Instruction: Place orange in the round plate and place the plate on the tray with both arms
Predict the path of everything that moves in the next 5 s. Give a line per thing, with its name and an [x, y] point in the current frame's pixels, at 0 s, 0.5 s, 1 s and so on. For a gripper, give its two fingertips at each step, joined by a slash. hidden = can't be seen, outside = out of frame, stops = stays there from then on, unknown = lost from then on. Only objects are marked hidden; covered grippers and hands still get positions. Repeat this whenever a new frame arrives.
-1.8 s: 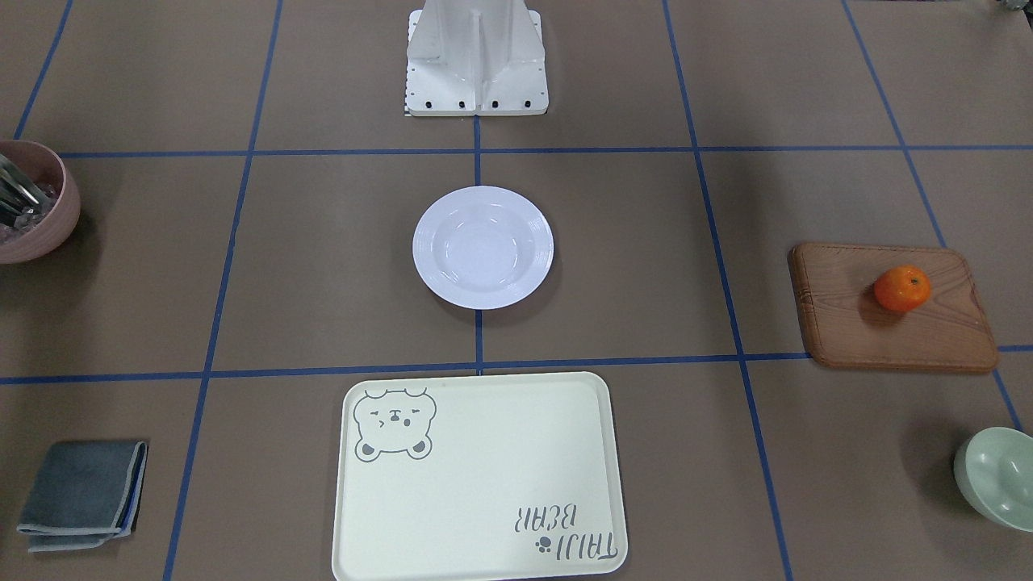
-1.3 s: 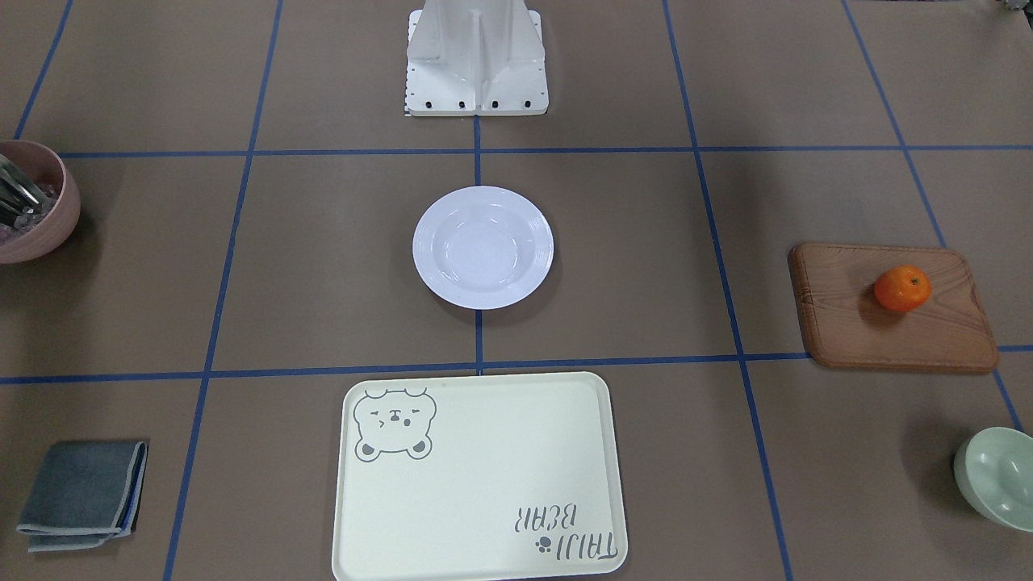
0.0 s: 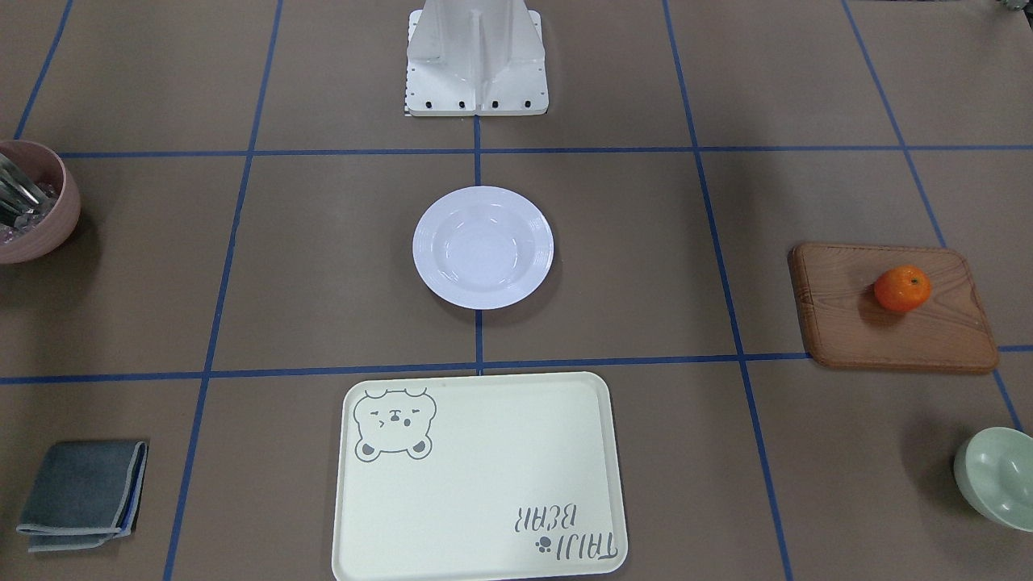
orange: [902, 289] [902, 289] [902, 289] [902, 289] [902, 289] [902, 289] [900, 289] [898, 289] [878, 286] [713, 261] [563, 239]
robot's left gripper: outside outside outside/[998, 241] [972, 270]/[912, 263] [955, 288]/[898, 281] [943, 301]/[887, 294] [938, 296]/[883, 290] [933, 296]/[879, 290] [914, 295]/[872, 290] [792, 289]/[755, 290] [576, 233]/[539, 239]
robot's right gripper: outside outside outside [1, 294]/outside [26, 292]/outside [45, 291]/outside [56, 292]/outside [69, 292]/[2, 319] [75, 292]/[9, 318] [82, 291]/[17, 316] [114, 287]/[51, 314]

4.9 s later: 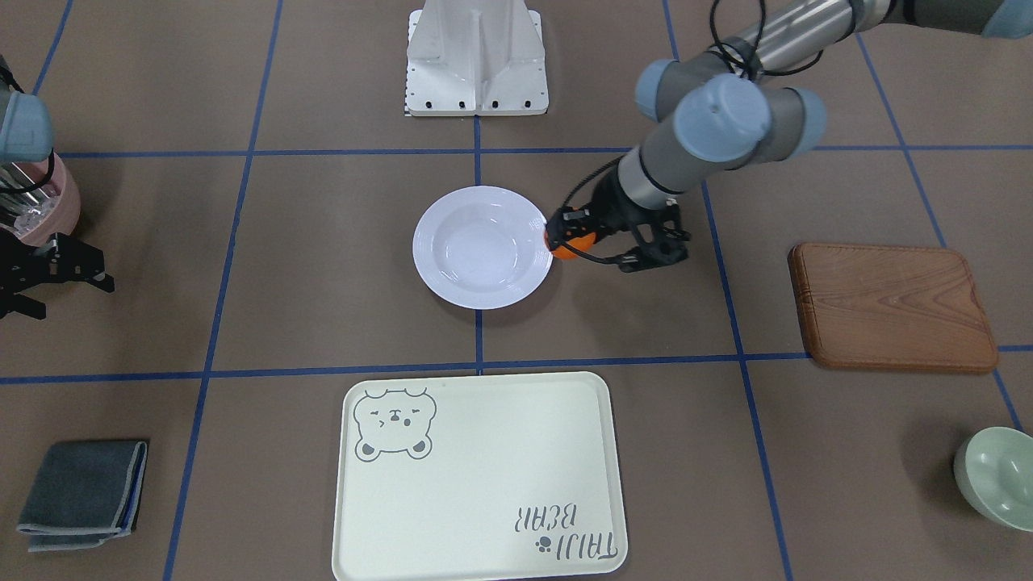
orange: [570, 239] [521, 238] [473, 237] [472, 239] [472, 241] [471, 242] [471, 242] [471, 242] [471, 242] [471, 242] [480, 242]
robot's left gripper: [597, 238]/[559, 244] [498, 226]/[459, 230] [497, 233]/[459, 239] [513, 236]/[463, 244] [557, 233]/[506, 242] [610, 238]/[558, 248] [662, 255]/[609, 261] [667, 257]/[614, 263] stops
robot's right gripper: [109, 288]/[45, 314] [142, 285]/[80, 314] [155, 282]/[95, 310] [224, 265]/[167, 287] [305, 242]/[254, 262] [381, 251]/[338, 263] [427, 236]/[393, 248] [433, 230]/[402, 243] [438, 233]/[411, 243] [443, 232]/[418, 242] [442, 236]/[433, 239]

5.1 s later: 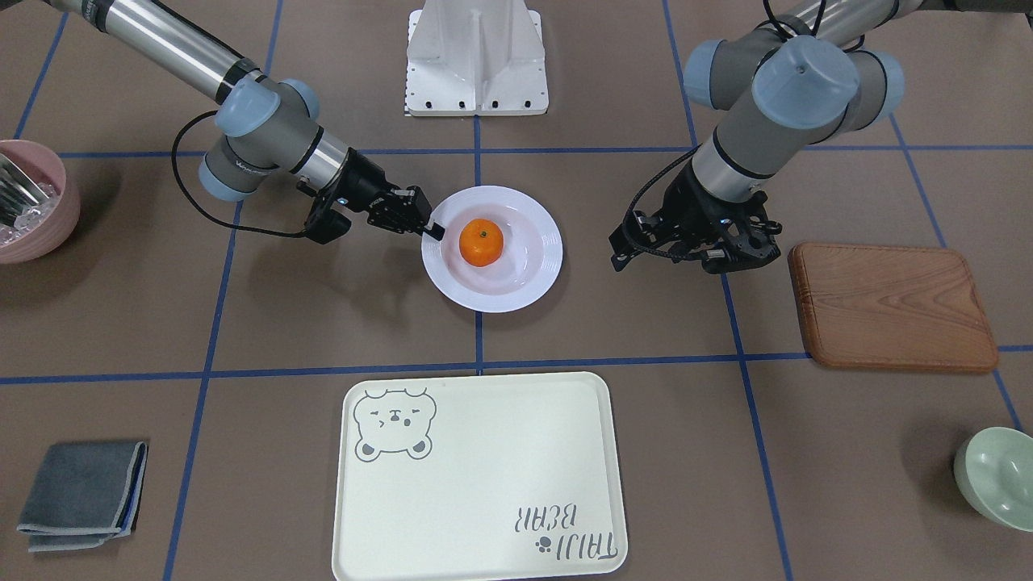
orange: [481, 242] [484, 273] [487, 303] [490, 361] [492, 449] [495, 470] stops
white round plate: [492, 249] [481, 273] [471, 297] [470, 347] [480, 427] [489, 449] [496, 454] stops
robot's left gripper: [670, 257]/[618, 263] [673, 257]/[621, 263] [674, 256]/[621, 262] [685, 243]/[633, 249] [697, 224]/[645, 228] [708, 213]/[657, 216] [709, 213]/[658, 216] [713, 215]/[662, 218] [774, 231]/[719, 230] [898, 236]/[837, 229] [1002, 225]/[937, 214]
robot's right gripper: [442, 236]/[436, 239] [442, 239]/[439, 240] [418, 270]/[416, 270] [404, 310]/[404, 310] [425, 382]/[425, 381] [465, 401]/[464, 400] [454, 374]/[448, 364] [412, 313]/[398, 305] [329, 323]/[288, 323] [180, 359]/[114, 372] outside

